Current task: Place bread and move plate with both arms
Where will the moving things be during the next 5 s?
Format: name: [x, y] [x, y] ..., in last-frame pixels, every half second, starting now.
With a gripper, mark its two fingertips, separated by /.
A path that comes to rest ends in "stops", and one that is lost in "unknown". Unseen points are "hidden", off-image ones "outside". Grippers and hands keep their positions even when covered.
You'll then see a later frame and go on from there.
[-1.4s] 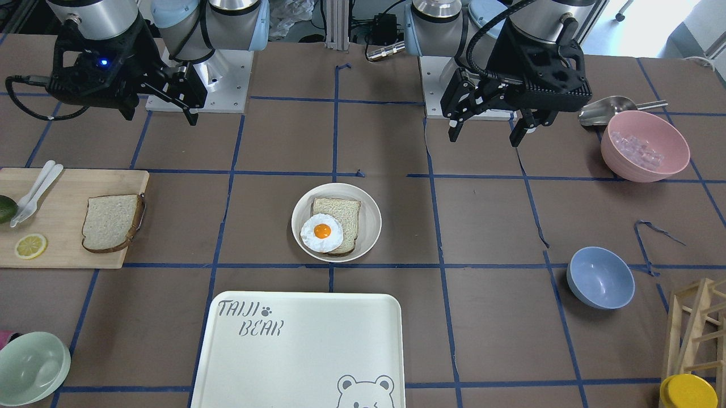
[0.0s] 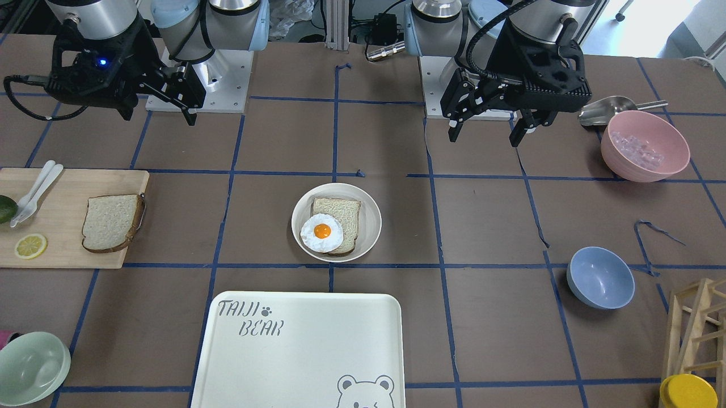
robot's right gripper: [192, 122]/[133, 117] [192, 124]/[133, 119] [192, 124]/[134, 119] [182, 135]/[125, 129] [166, 156]/[115, 146] [157, 181]/[109, 170] [162, 207]/[117, 198] [153, 210]/[117, 200] [147, 215]/[115, 205] [145, 224]/[113, 214] [142, 231]/[114, 222]

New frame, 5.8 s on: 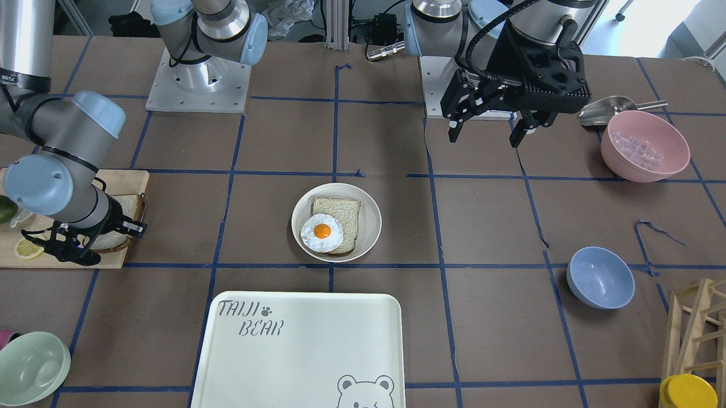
dark-crusted bread slice: [112, 222] [107, 219] [123, 217] [188, 213] [253, 210] [310, 208] [323, 212] [324, 213] [325, 215] [328, 216] [331, 218]
robot's right gripper: [133, 232]/[124, 229] [126, 232]/[124, 231] [112, 220]/[110, 219] [147, 211]/[145, 211] [258, 204]/[256, 203] [315, 212]/[314, 211] [328, 218]/[327, 217] [327, 218]/[326, 217] [334, 221]/[333, 220] [342, 220]/[340, 220] [352, 222]/[336, 216]

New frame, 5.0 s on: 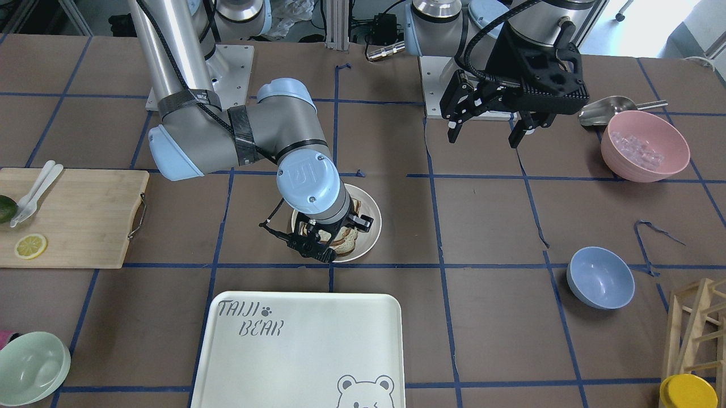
robot's left gripper: [509, 144]/[454, 140] [510, 145]/[454, 141] [506, 149]/[451, 145] [484, 177]/[435, 177] [440, 199]/[397, 202] [417, 215]/[379, 217] [404, 218]/[374, 221] [387, 218]/[360, 219] [386, 218]/[359, 219] [388, 219]/[364, 220] [377, 221]/[375, 221]
robot's right gripper: [352, 222]/[337, 216] [350, 221]/[308, 209] [298, 191]/[249, 188] [251, 154]/[196, 157] [225, 154]/[169, 156] [223, 152]/[167, 154] stops

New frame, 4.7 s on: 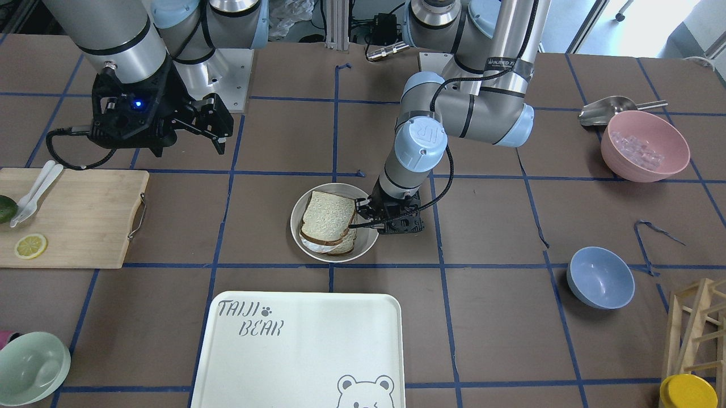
dark-crusted bread slice: [328, 218] [326, 222] [327, 226] [330, 237] [329, 278] [324, 309] [317, 329] [309, 348] stops
round white plate: [335, 222] [335, 225] [336, 229] [339, 239] [338, 280] [333, 312] [326, 331] [318, 351] stops
pale bread slice: [334, 226] [333, 230] [334, 234] [337, 245] [335, 287] [331, 319] [324, 338] [316, 357] stops
fried egg: [321, 233] [320, 237] [322, 242] [324, 254] [322, 298] [318, 331] [310, 350] [302, 370] stops
robot's left gripper: [384, 220]/[368, 221] [377, 222]/[374, 222] [380, 221]/[378, 221] [384, 228]/[383, 228] [388, 256]/[386, 256] [386, 310]/[384, 310] [378, 343]/[376, 343] [369, 341]/[367, 341] [377, 339]/[359, 341] [398, 312]/[356, 315] [437, 222]/[388, 222]

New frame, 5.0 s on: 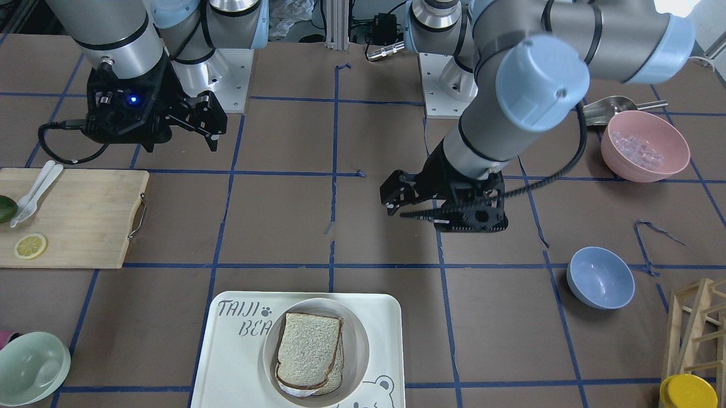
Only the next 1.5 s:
robot's left gripper: [434, 228]/[385, 228] [481, 166]/[427, 165] [489, 158]/[433, 156] [490, 156]/[434, 154]

